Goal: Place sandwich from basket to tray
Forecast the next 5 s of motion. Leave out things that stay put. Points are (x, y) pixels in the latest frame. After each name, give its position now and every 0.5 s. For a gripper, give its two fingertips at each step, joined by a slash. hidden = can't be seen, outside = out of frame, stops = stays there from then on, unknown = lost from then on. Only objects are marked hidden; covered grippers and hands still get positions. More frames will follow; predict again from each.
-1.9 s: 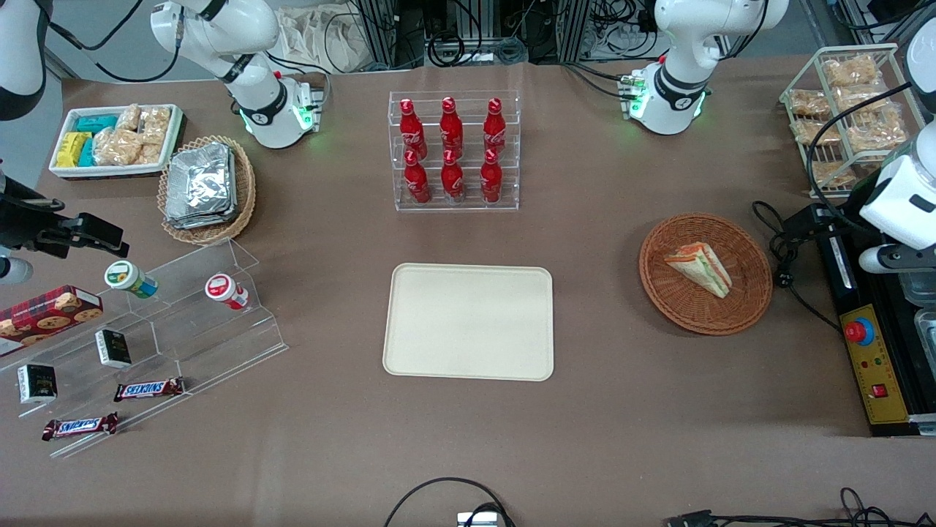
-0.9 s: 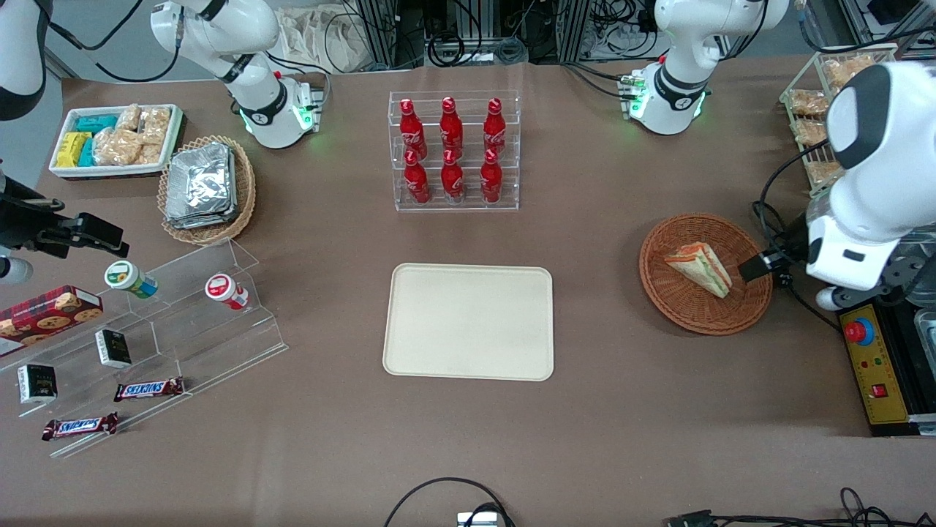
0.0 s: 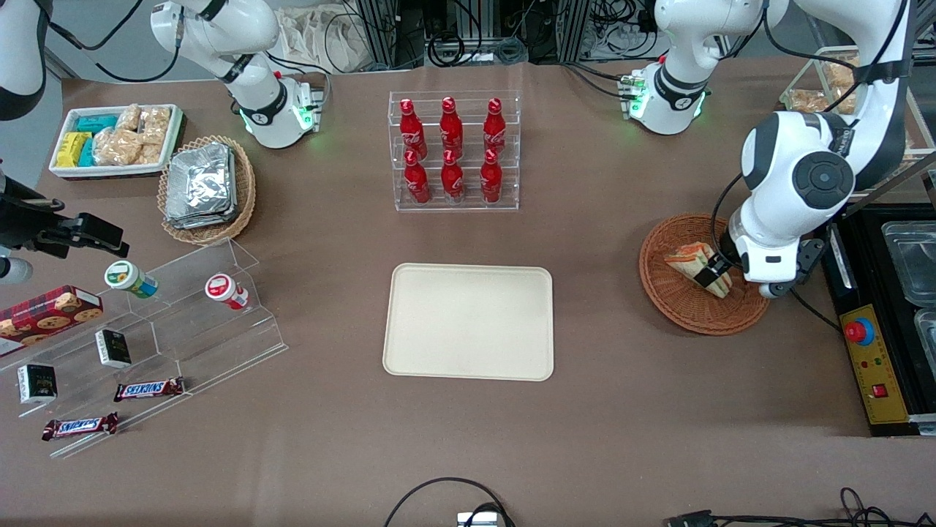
wrapped triangular sandwich: (701, 268) (701, 268) (701, 268) (701, 268) (701, 268) (701, 268) (709, 268) (723, 272) (704, 277) (663, 279) (618, 280)
gripper: (702, 278)/(731, 248) (699, 276)/(725, 246) (693, 275)/(716, 246) (692, 274)/(714, 247) (690, 275)/(708, 252) (695, 269)/(702, 260) (702, 264)/(708, 257) (714, 262)/(724, 256) (703, 270)/(715, 267) (663, 265)/(676, 265) (610, 254)/(622, 257)

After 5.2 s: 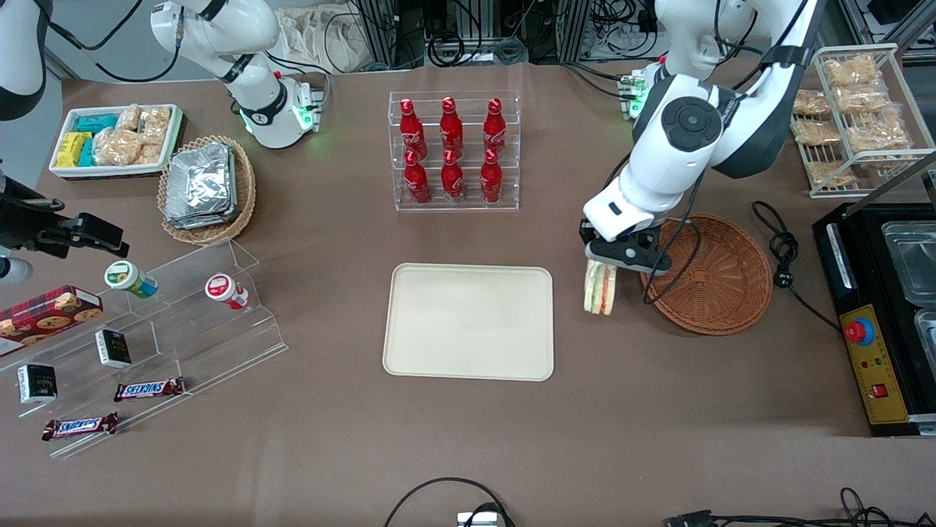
wrapped triangular sandwich: (601, 280) (557, 303) (533, 315) (523, 321) stops
gripper: (596, 260)/(608, 262) (552, 282)/(563, 284) (526, 298)/(537, 300) (516, 307)/(527, 308) (516, 307)/(526, 308) (514, 305)/(526, 306) (509, 303)/(533, 307) (498, 310)/(538, 315) (519, 328)/(564, 328) (579, 346)/(627, 339) (667, 367)/(715, 349)

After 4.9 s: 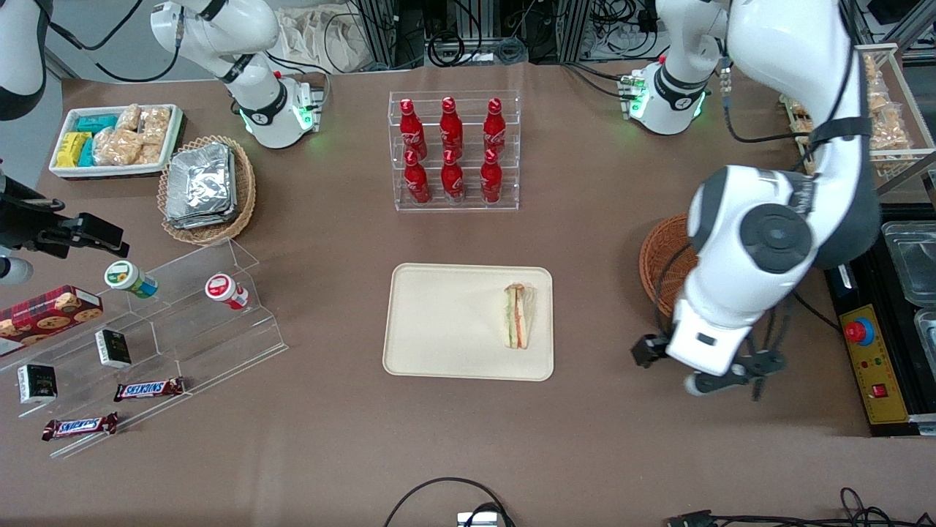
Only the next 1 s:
gripper: (643, 363)/(692, 347) (713, 359)/(763, 342) (795, 321)/(853, 309)

